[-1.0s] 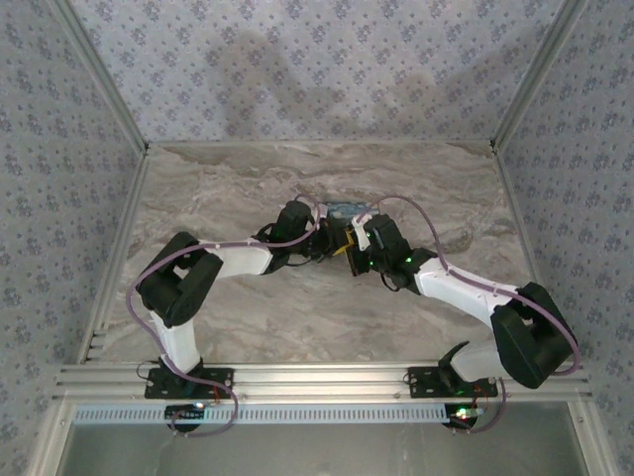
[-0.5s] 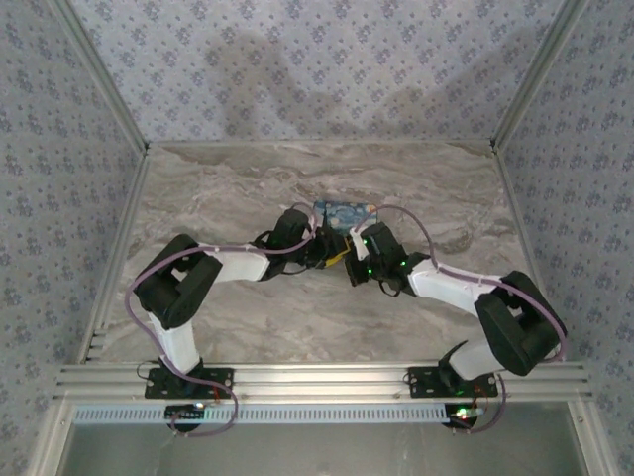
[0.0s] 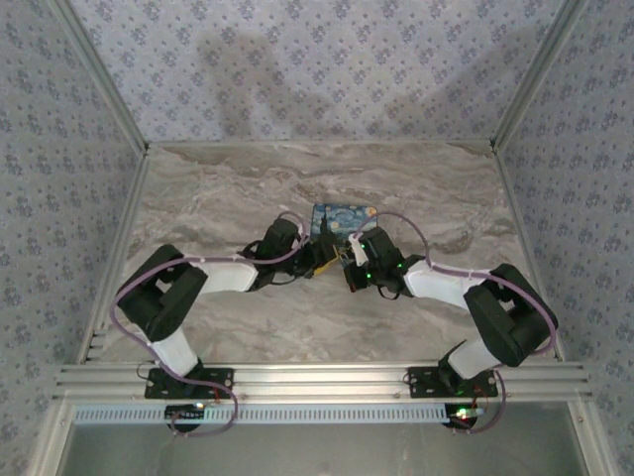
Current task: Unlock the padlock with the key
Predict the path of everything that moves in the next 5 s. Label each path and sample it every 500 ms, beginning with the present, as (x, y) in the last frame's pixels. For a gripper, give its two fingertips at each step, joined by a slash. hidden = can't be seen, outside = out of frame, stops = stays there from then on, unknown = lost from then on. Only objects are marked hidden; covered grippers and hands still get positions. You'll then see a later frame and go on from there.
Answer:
robot's left gripper: (328, 263)/(337, 255) (306, 252)/(317, 244) (300, 236)/(314, 229) (302, 235)/(318, 229) (305, 232)/(317, 228) (306, 231)/(316, 228) (304, 230)/(315, 227) (304, 230)/(315, 228) (302, 230)/(313, 227) (282, 234)/(295, 229) (261, 239)/(279, 233)
robot's right gripper: (347, 274)/(347, 273) (348, 273)/(348, 273) (349, 276)/(349, 276) (348, 275)/(348, 274) (345, 274)/(346, 274) (345, 274)/(346, 274) (338, 272)/(338, 271) (338, 271)/(338, 270) (321, 267)/(322, 266) (316, 266)/(316, 265) (330, 252)/(330, 252)

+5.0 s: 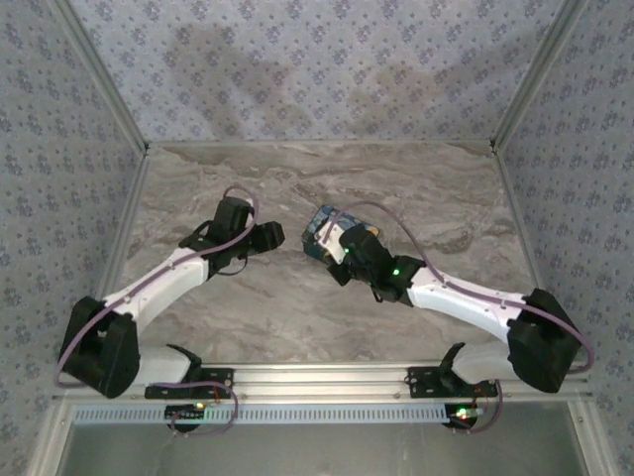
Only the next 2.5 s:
robot's left gripper: (262, 239)/(280, 233) (246, 243)/(267, 237) (244, 248)/(265, 243) (244, 251)/(264, 246) (241, 251)/(263, 244) (187, 223)/(222, 212)
robot's right gripper: (329, 253)/(330, 252) (381, 239)/(381, 239) (414, 255)/(415, 255) (412, 261)/(413, 261) (403, 249)/(422, 251) (416, 221)/(453, 226)

